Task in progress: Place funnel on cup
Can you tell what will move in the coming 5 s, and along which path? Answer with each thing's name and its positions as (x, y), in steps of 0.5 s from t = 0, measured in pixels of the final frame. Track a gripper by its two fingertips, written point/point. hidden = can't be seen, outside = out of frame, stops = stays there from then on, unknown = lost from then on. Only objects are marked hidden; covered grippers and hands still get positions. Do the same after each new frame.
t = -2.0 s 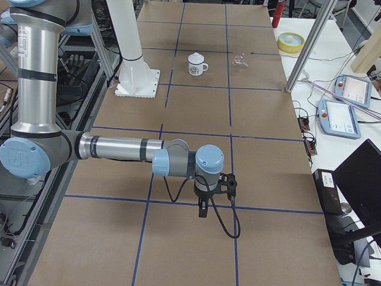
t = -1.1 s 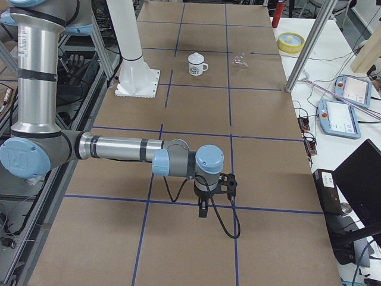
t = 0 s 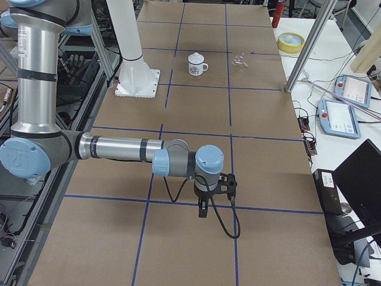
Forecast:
white cup lid: (196, 58) (196, 58) (196, 58) (196, 58) (196, 58) (196, 58) (196, 58) (196, 58) (196, 57) (201, 48) (204, 45)
robot's left gripper: (224, 3)/(224, 7) (214, 23)/(215, 27) (205, 39)/(206, 45) (203, 45)/(203, 52) (196, 51)/(196, 58) (196, 54)/(196, 60) (196, 55)/(196, 59) (196, 55)/(196, 59) (196, 56)/(196, 58) (199, 45)/(199, 48) (204, 41)/(204, 43)

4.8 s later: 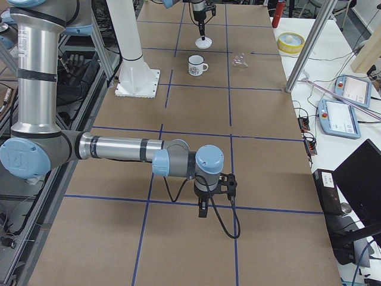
white cup lid: (204, 43) (205, 48) (207, 53) (206, 56) stops
clear funnel: (239, 61) (239, 61) (239, 61) (239, 61) (239, 61) (239, 61) (239, 61) (239, 61) (238, 55) (237, 49) (236, 44)
robot's left gripper: (203, 40)/(203, 42) (205, 45)/(204, 47) (206, 50)/(206, 52) (206, 50)/(205, 54) (209, 46)/(210, 52) (219, 47)/(225, 51) (228, 57)/(238, 57) (231, 62)/(240, 61) (235, 64)/(239, 63) (241, 57)/(242, 57) (240, 45)/(240, 44)

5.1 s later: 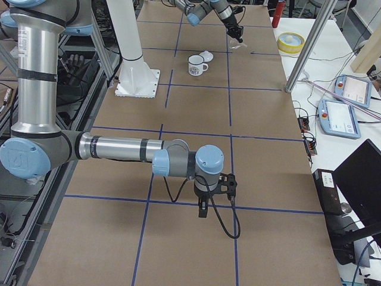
clear funnel: (236, 43) (218, 36) (200, 44) (190, 50) (189, 52) (189, 54) (192, 56) (195, 57) stops
robot's left gripper: (238, 43)/(239, 43) (222, 38)/(222, 39) (199, 49)/(200, 50) (189, 58)/(189, 59) (188, 59)/(189, 59) (190, 58)/(190, 59) (194, 58)/(195, 60) (194, 54)/(197, 61) (203, 46)/(205, 53) (220, 35)/(220, 42) (234, 17)/(231, 24)

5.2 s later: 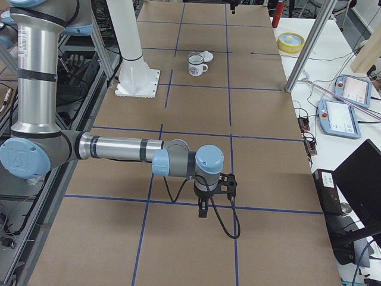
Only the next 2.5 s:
robot's left gripper: (234, 9)/(232, 17) outside/(221, 4) outside/(214, 2) stops

